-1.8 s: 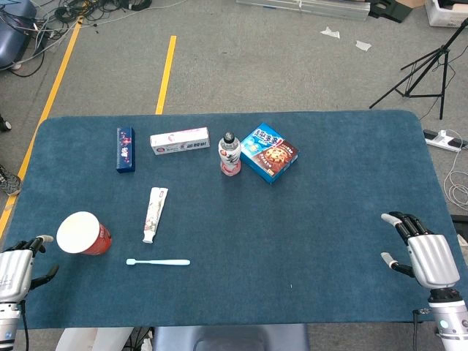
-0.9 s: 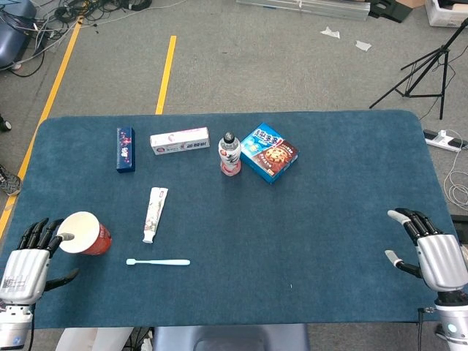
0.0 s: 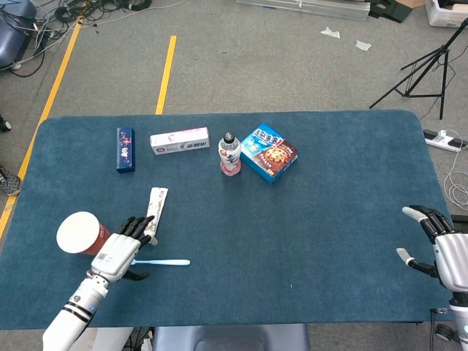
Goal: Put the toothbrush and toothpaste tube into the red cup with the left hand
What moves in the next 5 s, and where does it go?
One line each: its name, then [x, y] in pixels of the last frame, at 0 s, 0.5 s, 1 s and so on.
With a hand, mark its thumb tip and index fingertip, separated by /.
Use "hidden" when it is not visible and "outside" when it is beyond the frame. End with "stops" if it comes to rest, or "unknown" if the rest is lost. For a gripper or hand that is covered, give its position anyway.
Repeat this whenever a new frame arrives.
light blue toothbrush: [159, 262] [159, 262] [159, 262] [159, 262] [159, 262] [159, 262] [158, 262] [157, 264] [154, 263] [145, 244] [127, 225]
left robot hand: [148, 274]/[156, 243] [159, 273]/[162, 252] [168, 271]/[170, 252] [170, 273]/[171, 257] [169, 270]/[169, 257] [167, 268]/[168, 258] [166, 268]/[166, 259] [165, 268]/[164, 259] [163, 265]/[160, 256] [153, 246]/[148, 238] [136, 226]/[129, 219]

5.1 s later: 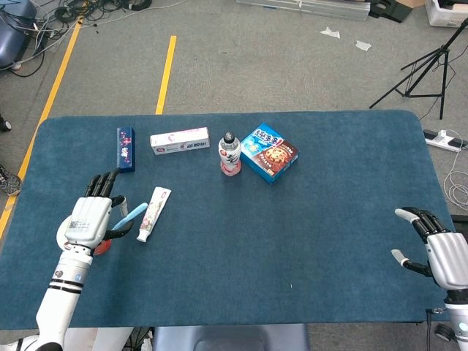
light blue toothbrush: [124, 221] [109, 216] [100, 218] [97, 221] [93, 229] [90, 230] hidden [90, 230] stops
left robot hand: [132, 222]/[125, 216] [118, 216]/[109, 211] [108, 217]/[99, 212] [106, 219]/[97, 215] [100, 217]/[95, 213] [102, 216]/[100, 204] [128, 227]/[127, 198] [143, 235]/[144, 203] [152, 240]/[156, 208] [157, 241]/[161, 202] [149, 240]/[153, 197]

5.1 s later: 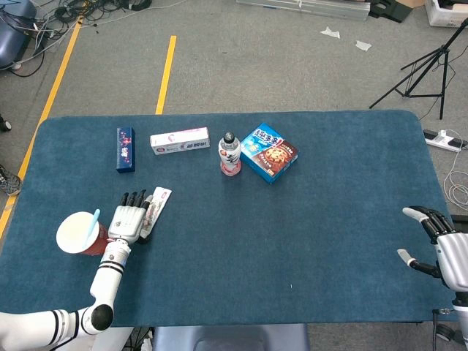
left robot hand: [147, 239]/[151, 196] [138, 235]/[140, 192] [132, 229]/[131, 185] [137, 231]/[137, 187] [149, 231]/[150, 191] [158, 224]/[154, 197] [156, 221]/[152, 200] [156, 220]/[151, 203] [156, 219]/[151, 203] [158, 217]/[153, 203] [161, 216]/[155, 203]

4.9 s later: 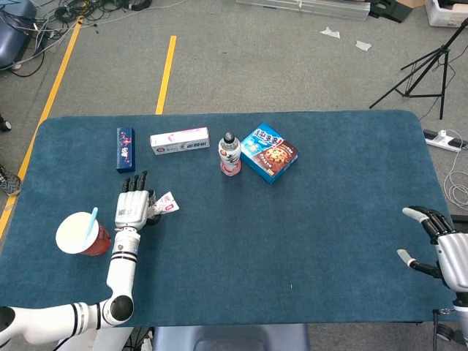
white toothpaste tube: [154, 210] [161, 211] [167, 211] [142, 205] [117, 209] [101, 216] [96, 222] [94, 223] [89, 223] [86, 225] [86, 228]
left robot hand: [160, 216]/[154, 203] [167, 217]/[160, 204] [174, 218]/[167, 203] [148, 212]/[139, 197] [126, 215]/[114, 201] [110, 221]/[97, 207] [106, 226]/[92, 212] [104, 227]/[90, 213] [99, 226]/[85, 212] [95, 227]/[80, 215] [94, 230]/[79, 218]

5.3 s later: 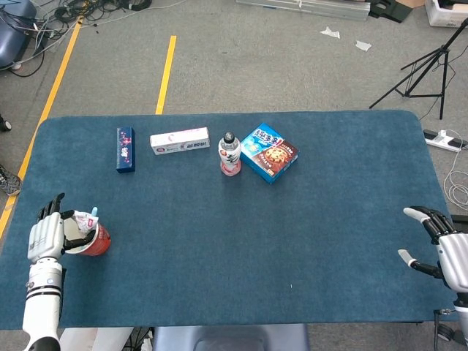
left robot hand: [94, 231]/[80, 219] [89, 232]/[75, 221] [88, 234]/[74, 222] [88, 236]/[74, 223] [90, 237]/[75, 222] [91, 235]/[75, 216] [90, 235]/[76, 215] [86, 235]/[74, 215] [80, 235]/[69, 214] [71, 234]/[60, 212] [75, 239]/[68, 215]

